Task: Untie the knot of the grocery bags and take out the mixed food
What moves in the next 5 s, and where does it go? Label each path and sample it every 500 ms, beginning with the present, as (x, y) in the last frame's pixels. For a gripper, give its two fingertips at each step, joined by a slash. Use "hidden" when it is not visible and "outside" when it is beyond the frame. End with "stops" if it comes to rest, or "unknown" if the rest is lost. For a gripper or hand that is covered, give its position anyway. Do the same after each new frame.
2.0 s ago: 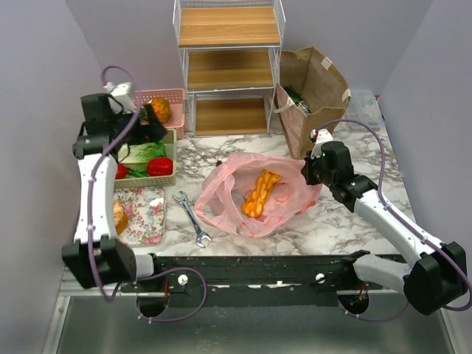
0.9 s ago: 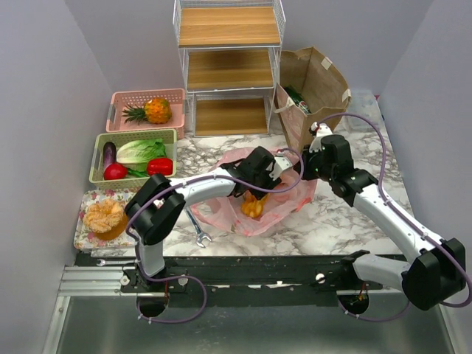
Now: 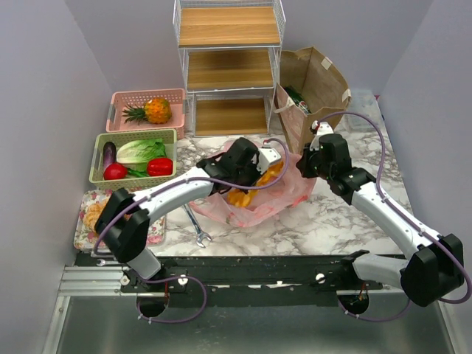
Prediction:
braided bread loaf: (255, 184) (257, 187) (260, 150) (181, 147) (146, 202) (129, 223) (126, 225) stops
pink plastic bag: (253, 184) (252, 189) (255, 188) (256, 189) (256, 190) (256, 190) (256, 190) (256, 189) (256, 188) (309, 177) (379, 181)
round crumb-topped cake: (105, 219) (105, 219) (105, 219) (105, 219) hidden hidden (97, 211) hidden (94, 209) stops
robot's left gripper: (255, 184)/(255, 184) (251, 196)/(251, 196) (283, 145)/(283, 145) (181, 128)/(181, 128) (135, 211)/(135, 212) (125, 224)/(125, 225) (108, 213)/(108, 213) (124, 226)/(125, 229) (136, 199)/(140, 227) (159, 159)/(171, 186) (176, 156)/(188, 181)
robot's right gripper: (299, 164)/(300, 164) (300, 163)/(300, 163) (299, 163)/(300, 163) (302, 165)/(303, 165) (302, 166)/(303, 166) (302, 166)/(303, 166) (303, 166)/(303, 166) (302, 168)/(302, 167) (301, 166)/(301, 166) (350, 157)/(351, 156) (431, 168)/(438, 168)

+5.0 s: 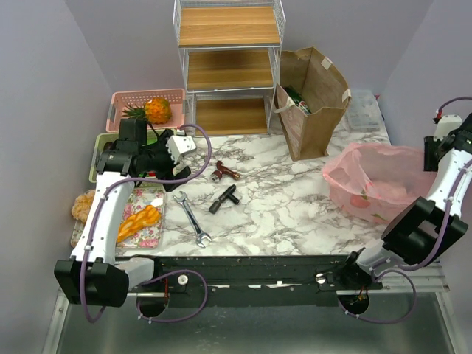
pink plastic bag: (383, 182) (386, 186) (390, 194) (391, 200) (391, 200) (391, 200) (393, 200) (395, 201) (395, 201) (397, 201) (396, 206)
brown tote bag: (311, 102) (311, 102) (311, 102) (310, 102) (312, 118) (316, 125) (322, 136) (329, 148) (319, 153) (304, 156) (298, 161)
red candy bag: hidden hidden hidden hidden (305, 128) (308, 136) (311, 149) (315, 163) (309, 171) (302, 175) (301, 180)
green glass bottle: (296, 100) (296, 100) (296, 100) (296, 100) (312, 117) (316, 123) (315, 134) (313, 145) (303, 159) (296, 155) (294, 155)
robot's left gripper: (177, 156)/(188, 181) (187, 154)/(197, 179) (198, 153)/(207, 179) (209, 145)/(217, 172) (257, 120)/(260, 150) (296, 117)/(286, 146) (300, 122)/(295, 130) (305, 161)/(305, 162) (299, 183)/(299, 184) (287, 140)/(282, 166) (281, 179)/(277, 192)
robot's right gripper: (424, 168)/(439, 168) (399, 123)/(429, 119) (343, 74)/(369, 71) (336, 92)/(338, 91) (340, 119)/(341, 119) (344, 130)/(345, 129) (346, 135)/(347, 135) (358, 136)/(359, 136) (338, 131)/(339, 131) (323, 135)/(324, 134) (315, 147)/(316, 147)

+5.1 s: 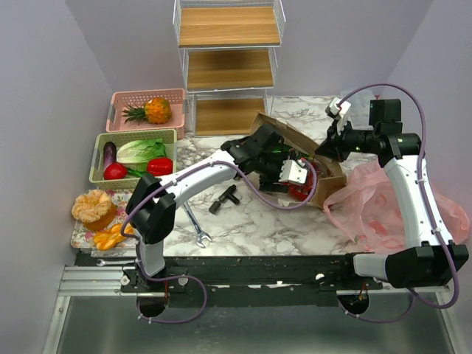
brown tote bag: (297, 161) (296, 161) (300, 158) (302, 158) (307, 162) stops
red candy bag: (301, 181) (300, 181) (300, 174) (299, 167) (291, 149) (293, 134) (300, 127) (300, 131) (299, 123) (307, 117) (305, 116)
robot's left gripper: (286, 172)/(281, 191) (294, 173)/(286, 193) (296, 179)/(296, 180) (298, 154)/(298, 154) (288, 123)/(288, 123) (292, 100)/(292, 100) (300, 96)/(300, 96) (303, 97)/(303, 97) (304, 91)/(304, 91) (305, 84)/(305, 85) (305, 82)/(305, 82)
robot's right gripper: (316, 150)/(316, 149) (315, 149)/(316, 149) (316, 149)/(316, 149) (313, 143)/(317, 140) (309, 132)/(326, 116) (316, 141)/(335, 115) (307, 148)/(324, 123) (297, 152)/(312, 124) (291, 144)/(311, 119) (296, 141)/(320, 120) (294, 130)/(321, 112)

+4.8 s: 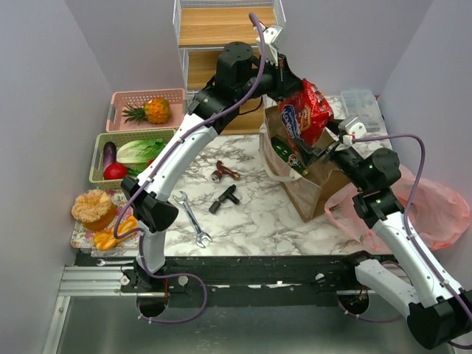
red candy bag: (305, 115) (305, 118) (299, 111) (271, 129) (268, 126) (253, 126) (241, 110) (229, 93) (224, 79) (229, 68) (229, 66)
robot's left gripper: (304, 82)/(304, 82) (301, 83)/(306, 85) (240, 44)/(257, 75) (243, 127)/(250, 145) (252, 135)/(252, 137) (236, 137)/(237, 136) (225, 124)/(227, 120) (223, 98)/(225, 91) (228, 84)/(229, 76) (236, 69)/(236, 60) (226, 78)/(228, 59)
robot's right gripper: (294, 138)/(320, 118) (303, 119)/(310, 115) (295, 118)/(302, 114) (275, 136)/(277, 129) (273, 131)/(274, 125) (285, 105)/(302, 93) (286, 108)/(304, 96) (283, 112)/(301, 99) (280, 113)/(297, 102) (282, 117)/(299, 104) (283, 118)/(300, 104)

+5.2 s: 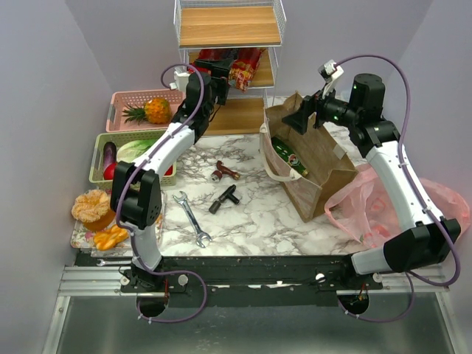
pink plastic bag: (396, 207) (396, 207) (396, 207) (396, 207) (396, 207) (396, 207) (395, 206) (395, 206) (394, 202) (394, 196) (393, 192)
brown tote bag: (307, 160) (307, 160) (307, 160) (307, 160) (307, 160) (305, 159) (295, 158) (283, 167) (279, 179) (281, 181) (282, 174)
green glass bottle: (288, 156) (288, 156) (288, 156) (288, 156) (288, 156) (288, 156) (284, 158) (274, 163) hidden hidden hidden
robot's left gripper: (227, 84)/(229, 60) (233, 97)/(236, 73) (237, 78)/(242, 56) (239, 66)/(248, 47) (247, 82)/(260, 72) (242, 97)/(260, 114) (260, 124)/(262, 156) (279, 182)/(273, 200) (313, 198)/(306, 212) (276, 173)/(271, 192) (265, 152)/(261, 172)
robot's right gripper: (283, 119)/(301, 105) (285, 123)/(302, 108) (287, 121)/(306, 108) (291, 120)/(312, 107) (298, 115)/(322, 103) (312, 141)/(330, 131) (300, 142)/(300, 141) (292, 147)/(292, 147) (284, 145)/(284, 145) (281, 140)/(281, 140) (282, 136)/(283, 136)

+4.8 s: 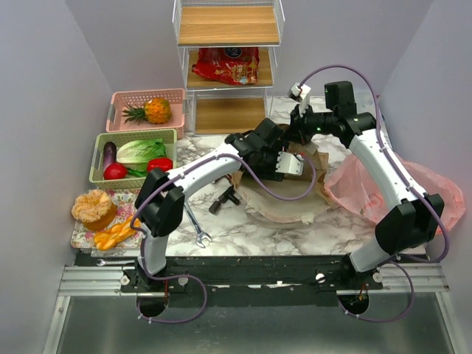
pink plastic bag: (394, 192) (393, 192) (391, 194) (391, 191) (393, 185) (394, 181) (391, 188) (390, 195) stops
brown tote bag: (282, 178) (282, 169) (281, 167) (280, 163) (282, 158) (284, 157) (286, 162) (284, 168) (283, 172) (283, 172) (285, 164)
green glass bottle: hidden hidden hidden (264, 173) (267, 170) (266, 167) (269, 177) (270, 181) (269, 181) (270, 178) (277, 165)
robot's left gripper: (270, 154)/(266, 174) (261, 154)/(255, 175) (256, 160)/(249, 176) (252, 165)/(245, 179) (268, 158)/(265, 175) (264, 156)/(260, 173) (259, 171)/(253, 186) (260, 169)/(253, 184) (264, 169)/(254, 190) (262, 173)/(256, 186) (265, 166)/(263, 183)
robot's right gripper: (281, 137)/(281, 136) (284, 135)/(285, 135) (284, 132)/(284, 132) (282, 131)/(283, 130) (279, 119)/(291, 110) (280, 118)/(294, 107) (283, 134)/(298, 121) (291, 136)/(291, 135) (288, 141)/(289, 140) (288, 138)/(288, 137) (291, 128)/(293, 127)

